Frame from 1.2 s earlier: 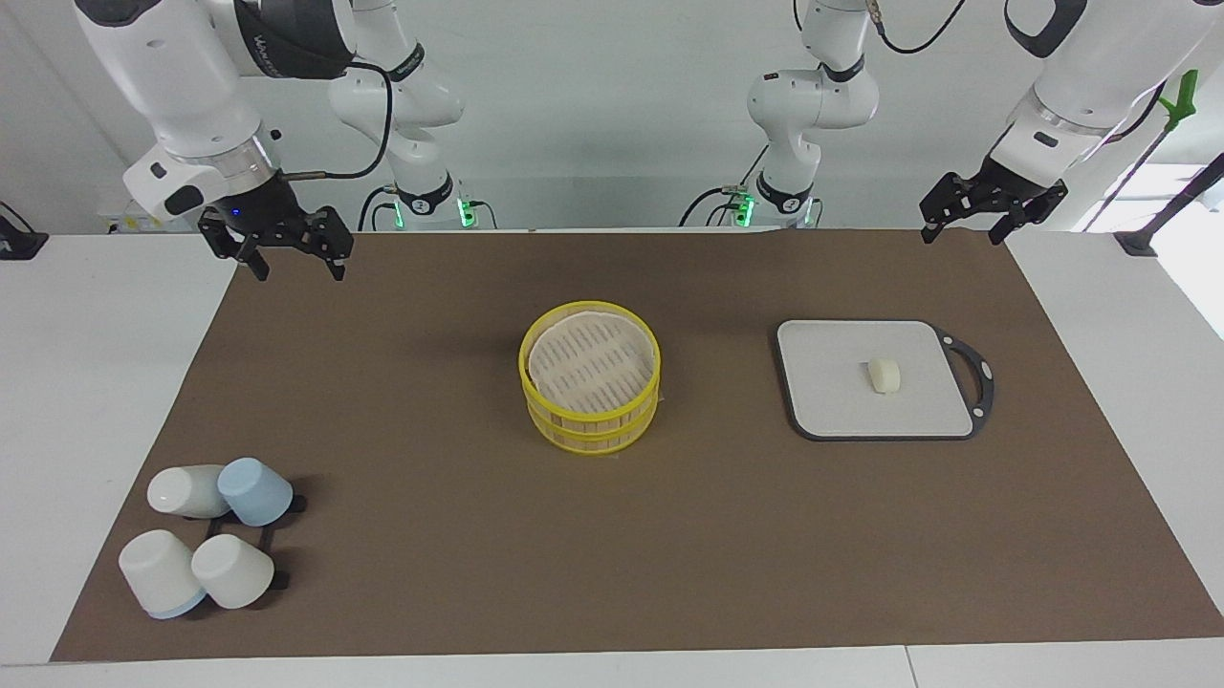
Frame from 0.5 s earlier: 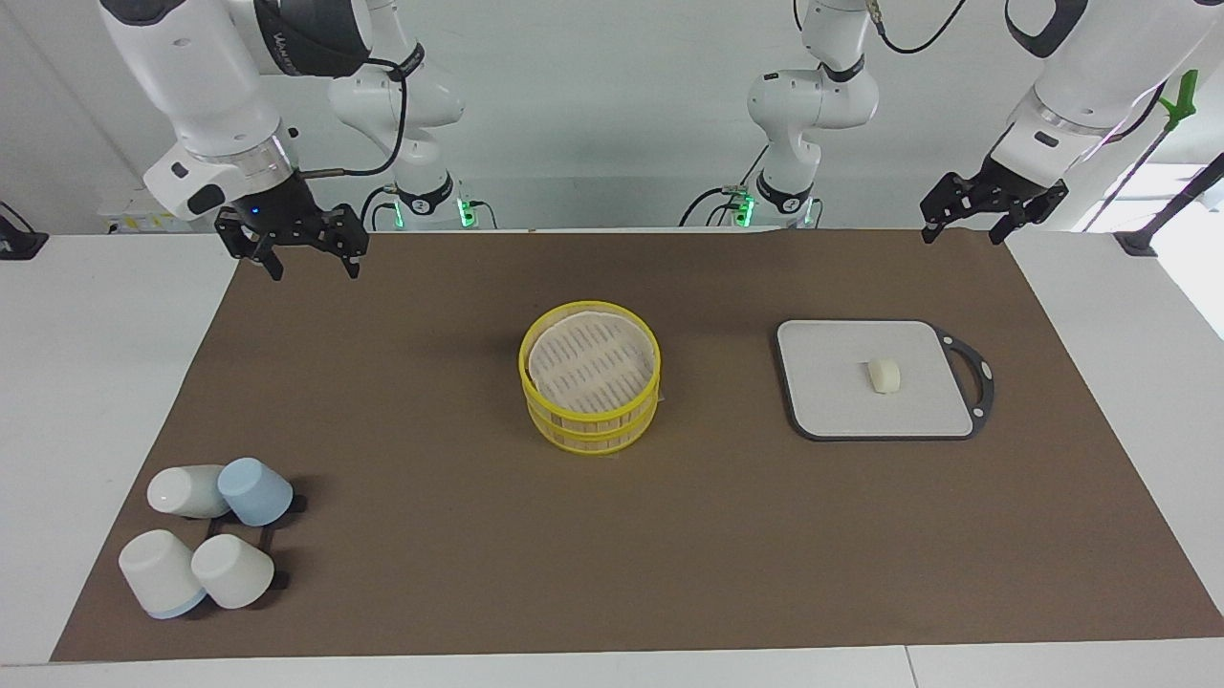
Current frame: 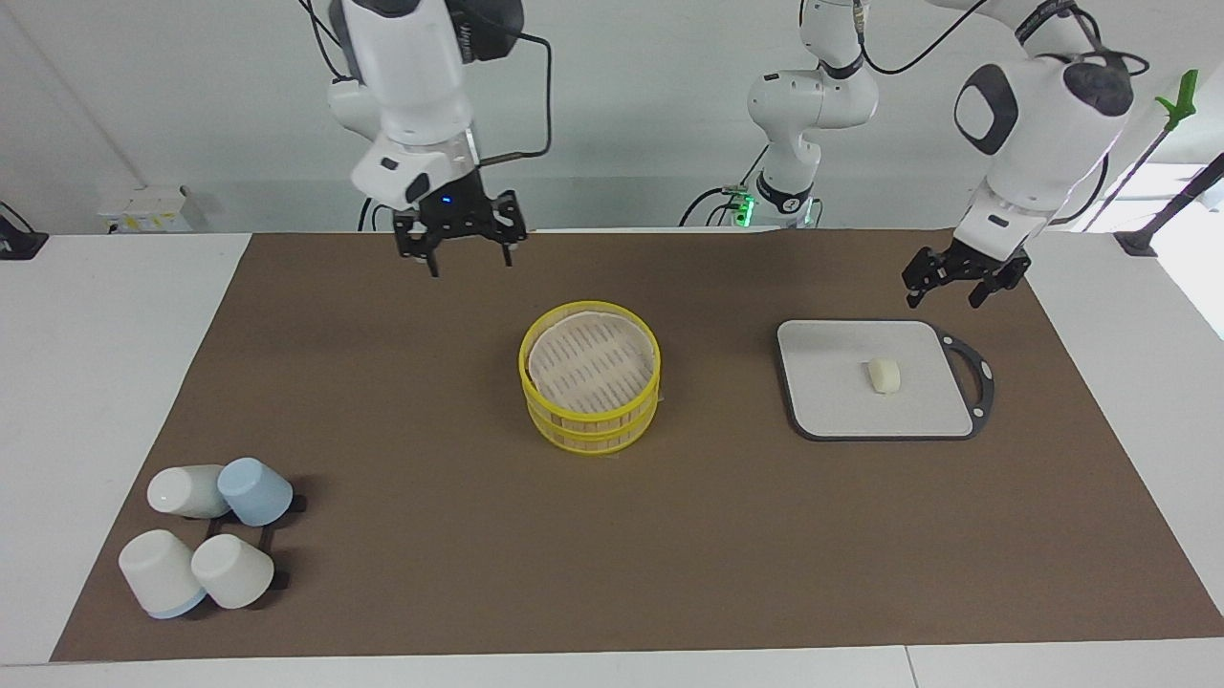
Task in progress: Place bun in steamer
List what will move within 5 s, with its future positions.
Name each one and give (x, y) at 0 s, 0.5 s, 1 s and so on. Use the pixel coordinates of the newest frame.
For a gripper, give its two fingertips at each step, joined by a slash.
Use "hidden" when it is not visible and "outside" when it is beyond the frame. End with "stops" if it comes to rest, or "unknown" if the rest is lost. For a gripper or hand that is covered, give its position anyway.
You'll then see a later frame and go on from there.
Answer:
yellow-rimmed woven steamer lid: (589, 359) (589, 359) (589, 359) (589, 359) (496, 361) (356, 364) (301, 369) (289, 374) (291, 373) (345, 387) (576, 363)
small white bun: (884, 376) (884, 376) (884, 376) (885, 378) (828, 373) (742, 364) (663, 372) (593, 388) (597, 392) (597, 392) hidden
robot's left gripper: (914, 306)/(971, 305) (887, 357)/(939, 355) (874, 385)/(924, 383) (868, 387)/(905, 386) (871, 383)/(886, 383) (769, 371)/(784, 367) (588, 386)/(606, 383) (585, 404)/(602, 401) (572, 402)/(621, 390) (752, 323)/(808, 307) (924, 268)/(987, 265)
robot's right gripper: (441, 273)/(508, 264) (626, 346)/(683, 341) (632, 369)/(685, 364) (642, 368)/(665, 366) (605, 357)/(611, 356) (428, 341)/(435, 339) (370, 352)/(376, 350) (375, 349)/(381, 347) (379, 349)/(385, 347) (490, 370)/(495, 368) (644, 355)/(649, 354)

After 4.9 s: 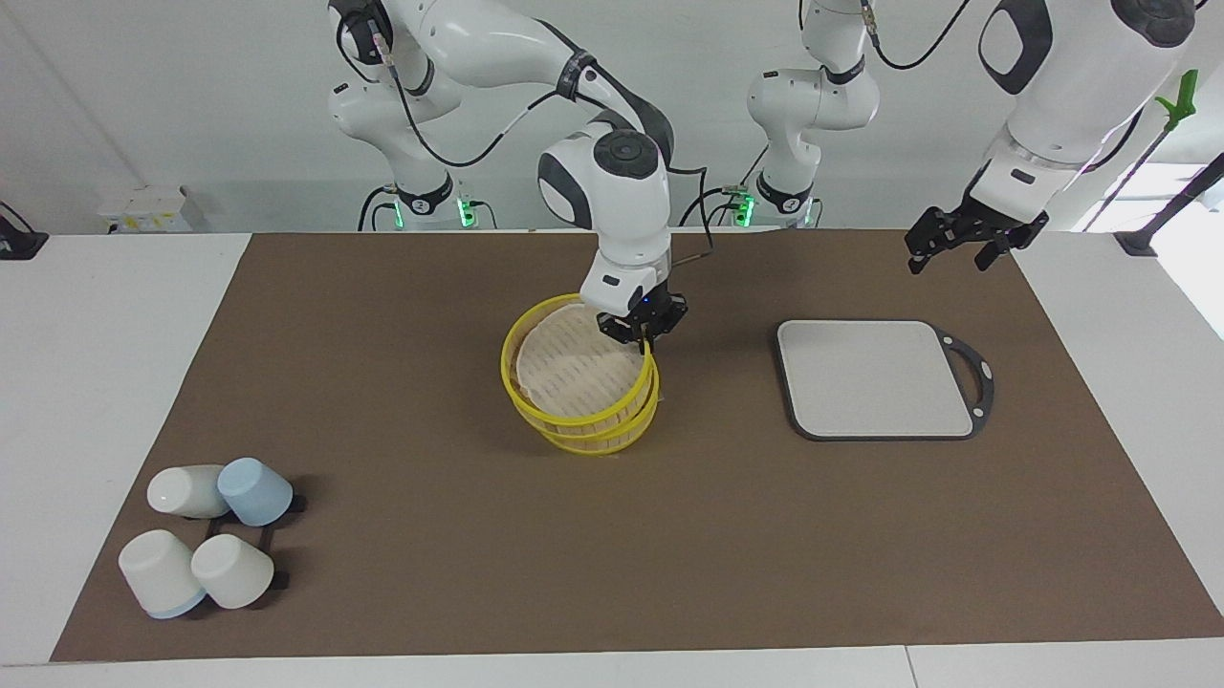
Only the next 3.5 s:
robot's left gripper: (916, 270)/(978, 266) (931, 247)/(994, 247) (930, 235)/(994, 236) (920, 248)/(982, 249) (924, 242)/(986, 244) stops
robot's right gripper: (641, 352)/(646, 351) (649, 360)/(655, 359) (654, 359)/(659, 358) (631, 362)/(671, 353) (458, 341)/(522, 337) (340, 280)/(409, 279) (334, 285)/(402, 284) (318, 286)/(385, 287)

